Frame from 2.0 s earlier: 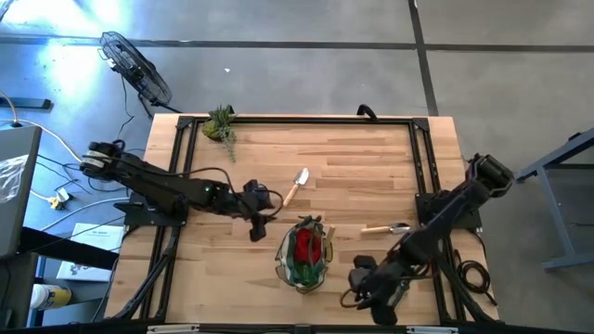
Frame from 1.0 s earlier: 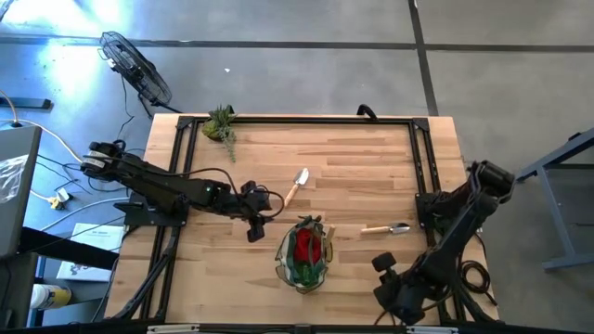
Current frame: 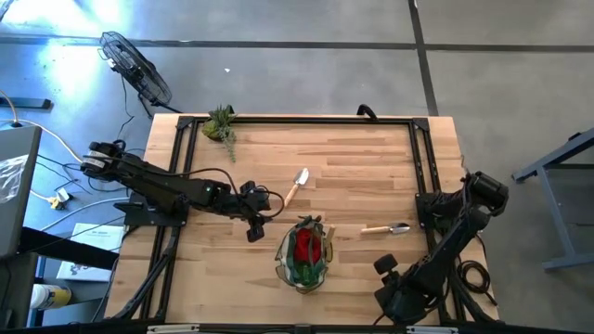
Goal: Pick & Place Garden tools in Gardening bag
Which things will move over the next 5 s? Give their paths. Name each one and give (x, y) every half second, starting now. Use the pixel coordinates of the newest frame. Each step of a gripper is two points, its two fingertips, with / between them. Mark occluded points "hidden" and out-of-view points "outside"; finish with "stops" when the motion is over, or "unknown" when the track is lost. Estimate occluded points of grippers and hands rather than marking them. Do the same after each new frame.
robot's left gripper: (271, 210)/(273, 219) (271, 210)/(273, 219) (271, 210)/(273, 219) (271, 210)/(273, 219) (271, 210)/(273, 219) (270, 210)/(272, 219) (267, 219)/(268, 228) (264, 224)/(266, 234) (266, 225)/(268, 234) (272, 234)/(274, 243) (270, 244)/(271, 252)
robot's right gripper: (392, 296)/(388, 290) (391, 293)/(388, 288) (389, 293)/(387, 288) (386, 290)/(385, 286) (381, 285)/(382, 283) (359, 289)/(359, 286) (355, 293)/(355, 290) (351, 296)/(351, 293) (348, 297)/(349, 294) (344, 289)/(346, 287) (323, 280)/(324, 277)

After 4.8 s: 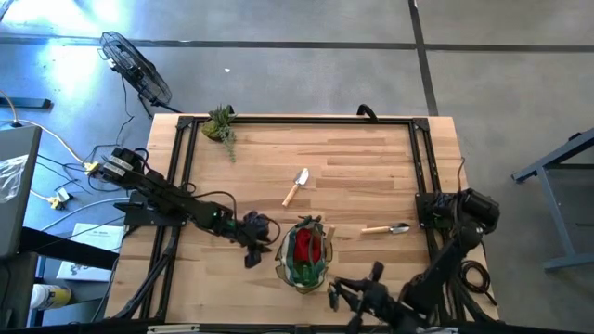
green and tan gardening bag: (304, 254) (304, 254) (304, 254) (304, 254) (309, 250) (313, 248) stops
robot's right gripper: (334, 280)/(336, 278) (319, 280)/(320, 277) (308, 275)/(309, 272) (302, 261)/(303, 258) (313, 248)/(315, 246) (328, 253)/(330, 251) (328, 253)/(330, 251) (326, 248)/(328, 246) (331, 254)/(332, 252) (334, 259)/(336, 256) (335, 259)/(337, 256)

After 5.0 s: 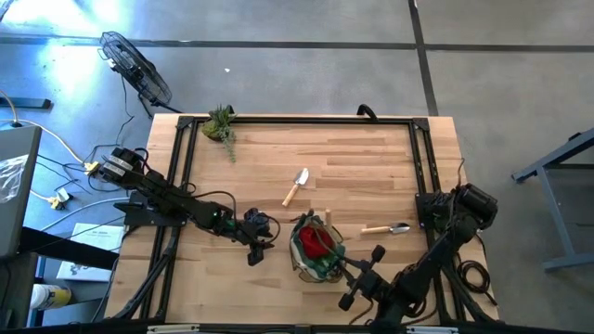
robot's right gripper: (335, 258)/(337, 256) (338, 256)/(339, 254) (339, 254)/(341, 252) (338, 247)/(340, 244) (342, 246)/(344, 244) (344, 258)/(346, 254) (344, 258)/(346, 254) (345, 255)/(347, 251) (345, 255)/(347, 252) (344, 258)/(348, 251) (351, 270)/(354, 264)

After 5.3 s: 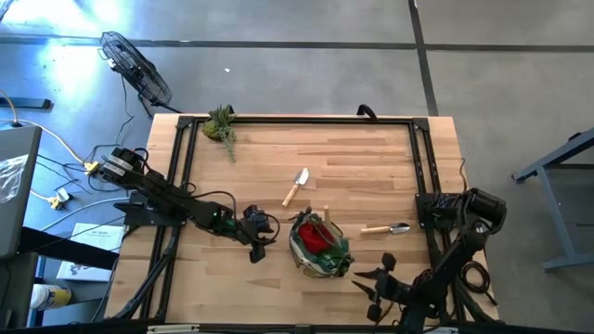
robot's right gripper: (352, 280)/(354, 274) (363, 302)/(364, 296) (377, 299)/(379, 294) (386, 278)/(389, 274) (408, 255)/(412, 252) (404, 245)/(408, 241) (393, 235)/(397, 230) (381, 226)/(383, 221) (374, 229)/(375, 223) stops

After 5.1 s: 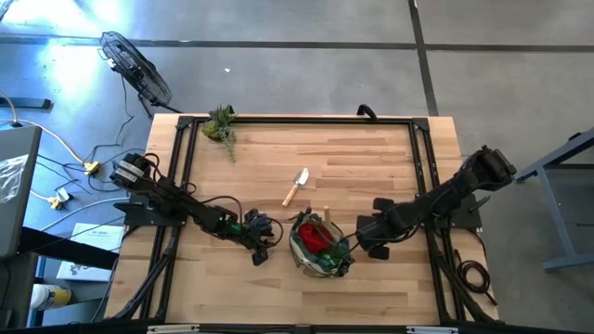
narrow trowel with wooden handle: hidden hidden (387, 237) (388, 239) hidden hidden hidden (361, 303) (364, 306) stops
robot's left gripper: (272, 238)/(274, 246) (272, 238)/(274, 246) (272, 238)/(274, 246) (272, 238)/(274, 246) (272, 238)/(274, 246) (272, 237)/(275, 246) (273, 237)/(275, 246) (277, 264)/(275, 272) (282, 281)/(278, 289) (292, 294)/(285, 303) (298, 290)/(292, 299)
robot's right gripper: (373, 232)/(374, 226) (367, 234)/(368, 229) (367, 235)/(368, 231) (368, 234)/(369, 231) (370, 235)/(372, 233) (375, 265)/(375, 262) (363, 300)/(362, 296) (364, 309)/(362, 305) (367, 315)/(365, 311) stops

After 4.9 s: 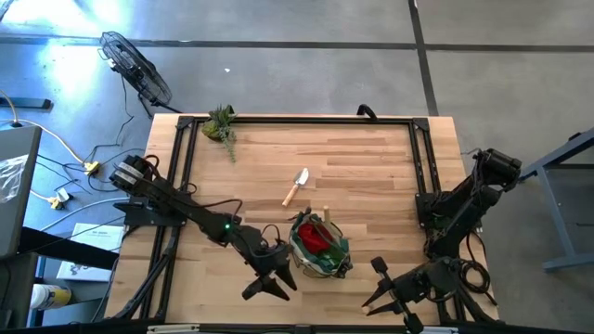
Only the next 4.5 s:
narrow trowel with wooden handle: (364, 307) (364, 307) (364, 307) (361, 304) (359, 300) (356, 297) (345, 285) (330, 277) (314, 272) (309, 271)
robot's left gripper: (295, 293)/(289, 302) (301, 281)/(296, 291) (302, 278)/(295, 294) (304, 275)/(297, 292) (310, 269)/(302, 288) (319, 258)/(314, 280) stops
robot's right gripper: (367, 315)/(365, 311) (367, 315)/(365, 311) (366, 314)/(364, 310) (356, 309)/(354, 305) (365, 315)/(362, 312) (357, 305)/(354, 301) (343, 293)/(340, 289) (328, 279)/(326, 275) (313, 277)/(311, 273) (310, 276)/(307, 272)

